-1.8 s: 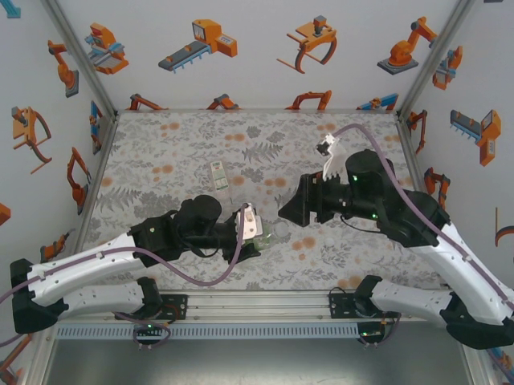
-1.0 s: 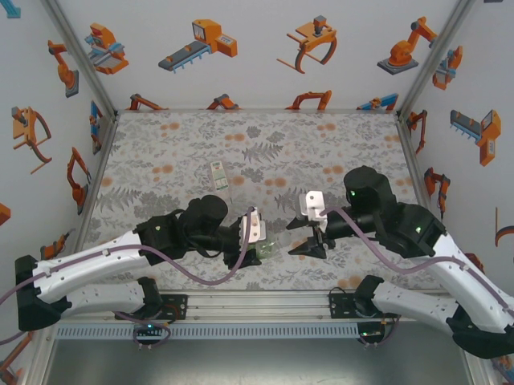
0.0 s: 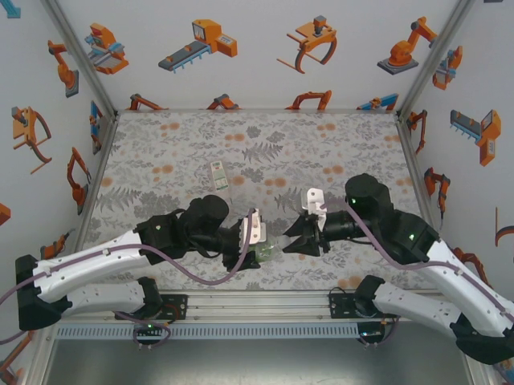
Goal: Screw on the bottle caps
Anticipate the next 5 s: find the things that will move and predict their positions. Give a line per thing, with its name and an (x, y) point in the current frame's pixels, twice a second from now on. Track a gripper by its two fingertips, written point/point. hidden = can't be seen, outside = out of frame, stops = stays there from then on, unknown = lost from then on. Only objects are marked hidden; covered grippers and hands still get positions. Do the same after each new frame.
green-labelled plastic bottle: (265, 250) (264, 246) (264, 242) (263, 241) (262, 243) (262, 243) (262, 243) (261, 241) (260, 238) (259, 236) (279, 218)
white cap of green-labelled bottle: (284, 242) (283, 238) (282, 233) (281, 232) (280, 234) (279, 235) (279, 235) (278, 232) (276, 228) (274, 225) (292, 205)
robot's left gripper: (268, 242)/(268, 261) (264, 233)/(266, 252) (265, 233)/(267, 252) (265, 233)/(267, 252) (265, 235)/(267, 254) (265, 235)/(266, 254) (266, 235)/(267, 255) (265, 235)/(266, 254) (264, 230)/(267, 249) (259, 226)/(264, 248) (252, 213)/(261, 240)
robot's right gripper: (280, 242)/(279, 230) (278, 216)/(283, 215) (280, 210)/(289, 219) (286, 199)/(298, 193) (279, 236)/(278, 211) (277, 242)/(274, 224) (277, 240)/(275, 223) (275, 228)/(277, 217) (281, 211)/(287, 215) (278, 208)/(285, 213) (295, 188)/(304, 191)

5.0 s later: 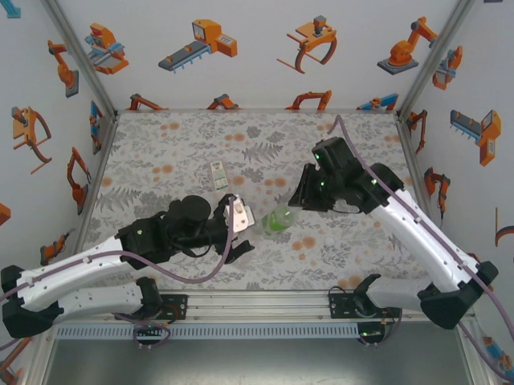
green-labelled plastic bottle: (279, 218) (313, 178) (322, 154) (324, 152) stops
white cap of green-labelled bottle: (292, 205) (319, 165) (326, 140) (328, 138) stops
clear plastic bottle: (245, 247) (245, 247) (245, 247) (245, 247) (245, 247) (245, 247) (245, 247) (245, 247) (245, 246) (244, 246) (248, 235)
robot's left gripper: (252, 214)/(261, 240) (227, 204)/(244, 223) (218, 207)/(238, 220) (223, 211)/(242, 223) (225, 210)/(244, 222) (229, 213)/(248, 225) (236, 219)/(255, 232) (242, 225)/(261, 237) (244, 231)/(262, 242) (245, 236)/(259, 243) (253, 226)/(264, 232)
robot's right gripper: (295, 189)/(304, 192) (313, 150)/(323, 150) (323, 125)/(332, 126) (327, 123)/(335, 124) (324, 121)/(338, 122) (329, 121)/(344, 121) (337, 153)/(353, 155) (331, 181)/(347, 185) (329, 189)/(344, 193) (329, 189)/(344, 193) (323, 191)/(338, 195)

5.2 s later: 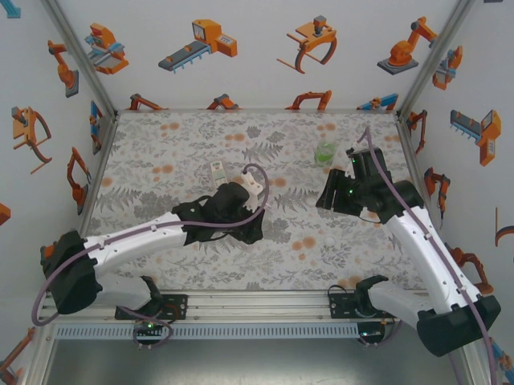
clear plastic bottle: (250, 228) (255, 223) (259, 222) (262, 223) (258, 224) (254, 225) (250, 224) stops
robot's left gripper: (257, 217)/(267, 224) (259, 213)/(269, 221) (264, 214)/(273, 222) (270, 217)/(277, 226) (266, 221)/(272, 233) (258, 220)/(264, 232) (253, 218)/(260, 230) stops
robot's right gripper: (322, 190)/(336, 194) (319, 190)/(333, 194) (313, 184)/(327, 189) (307, 175)/(320, 180) (307, 187)/(321, 191) (313, 207)/(327, 210) (321, 226)/(334, 228) (322, 225)/(335, 228) (322, 224)/(335, 227) (322, 225)/(335, 228) (324, 230)/(336, 233)

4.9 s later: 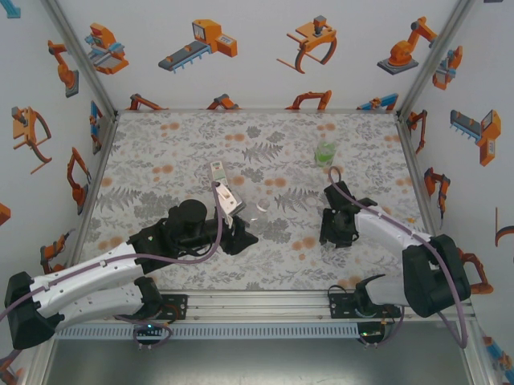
small white bottle cap: (329, 241) (329, 239) (329, 237) (328, 237) (328, 238) (303, 236) (277, 234) stops
robot's left gripper: (253, 217)/(260, 228) (253, 218)/(261, 229) (254, 218)/(261, 229) (253, 219)/(260, 230) (251, 219)/(259, 230) (251, 218)/(258, 229) (243, 216)/(251, 227) stops
robot's right gripper: (324, 231)/(336, 233) (324, 223)/(336, 226) (323, 219)/(336, 222) (323, 223)/(335, 226) (322, 224)/(332, 227) (299, 222)/(308, 225) (264, 221)/(274, 221) (270, 218)/(281, 219) stops

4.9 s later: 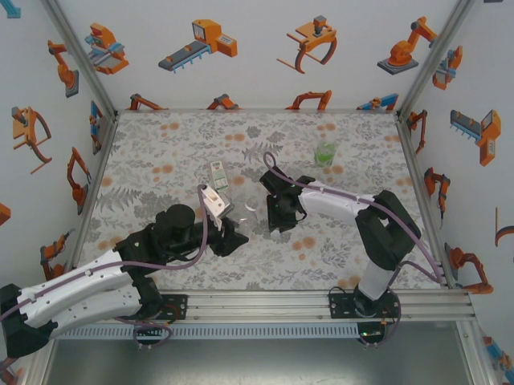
robot's right gripper: (270, 218)/(279, 218) (269, 219)/(279, 219) (269, 219)/(278, 219) (269, 219)/(278, 220) (268, 220)/(277, 220) (267, 220)/(277, 220) (260, 218)/(270, 218) stops

